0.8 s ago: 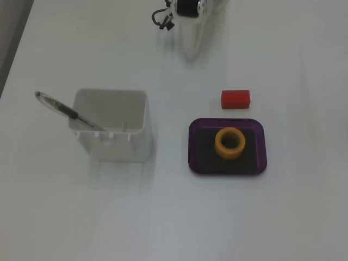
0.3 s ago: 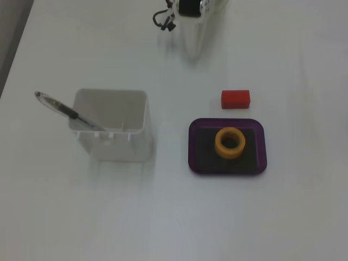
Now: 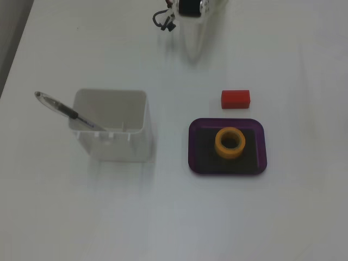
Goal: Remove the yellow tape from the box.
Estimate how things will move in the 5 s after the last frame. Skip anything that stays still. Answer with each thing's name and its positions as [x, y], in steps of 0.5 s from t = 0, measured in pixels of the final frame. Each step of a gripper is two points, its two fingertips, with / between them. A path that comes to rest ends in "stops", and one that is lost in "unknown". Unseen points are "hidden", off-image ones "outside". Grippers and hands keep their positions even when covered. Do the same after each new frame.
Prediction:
yellow tape roll: [230, 143] [230, 143] [230, 143] [231, 143] [232, 144] [233, 144] [225, 106] [216, 68] [212, 65] [212, 68] [213, 69]
gripper: [196, 50]/[196, 50] [194, 37]/[194, 37] [223, 63]/[228, 69] [230, 105]/[235, 113] [232, 126]/[238, 134] [235, 130]/[235, 130] [233, 78]/[233, 78] [215, 52]/[215, 52] [211, 54]/[211, 55] [211, 52]/[213, 56] [214, 14]/[217, 16]

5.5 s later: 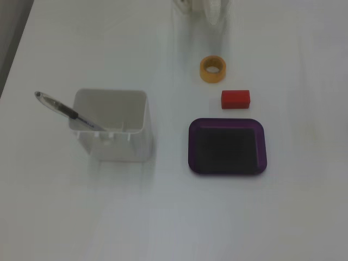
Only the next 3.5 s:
gripper: [209, 24]/[212, 26] [209, 40]/[210, 41] [208, 49]/[209, 51] stops

